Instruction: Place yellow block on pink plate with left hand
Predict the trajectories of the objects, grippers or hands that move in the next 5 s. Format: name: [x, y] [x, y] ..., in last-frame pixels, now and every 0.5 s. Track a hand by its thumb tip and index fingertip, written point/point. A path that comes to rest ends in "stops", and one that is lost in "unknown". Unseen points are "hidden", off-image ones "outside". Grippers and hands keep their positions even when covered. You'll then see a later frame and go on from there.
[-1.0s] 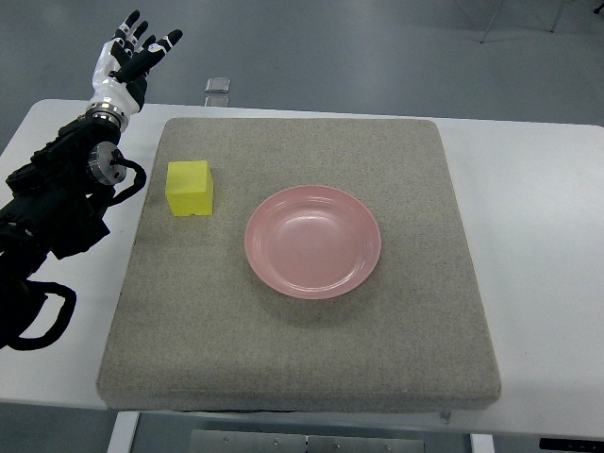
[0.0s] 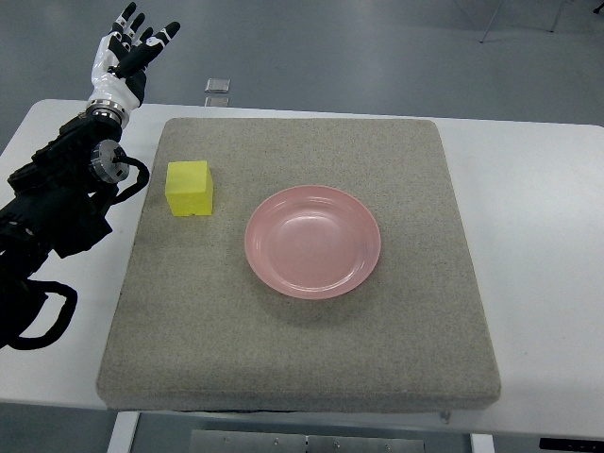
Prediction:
yellow block: [190, 188] [190, 188] [190, 188] [190, 188] [190, 188] [190, 188] [190, 188] [190, 188] [190, 188] [184, 189] [181, 178]
black and white robot hand: [177, 25]/[133, 4] [180, 25]/[137, 4] [182, 26]/[139, 4] [218, 50]/[181, 12] [234, 84]/[217, 30] [213, 127]/[226, 71] [176, 170]/[220, 123] [171, 192]/[220, 148] [173, 210]/[222, 167] [174, 207]/[209, 179] [176, 193]/[203, 170]

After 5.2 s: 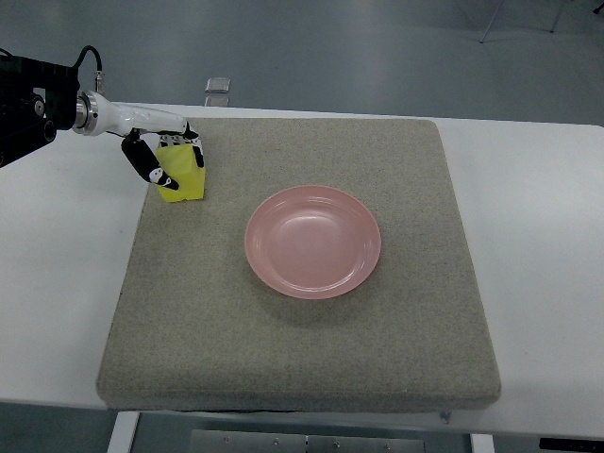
yellow block: [180, 173] [250, 160] [304, 199] [333, 227] [334, 234] stops
black and white robot hand: [176, 188]/[201, 166] [244, 177]/[271, 156] [295, 215]/[326, 199] [323, 242]/[356, 230] [318, 249]/[365, 231] [302, 230]/[367, 199] [261, 184]/[318, 144] [217, 145]/[255, 93] [199, 108]/[202, 50] [191, 77]/[165, 24] [184, 67]/[147, 26]

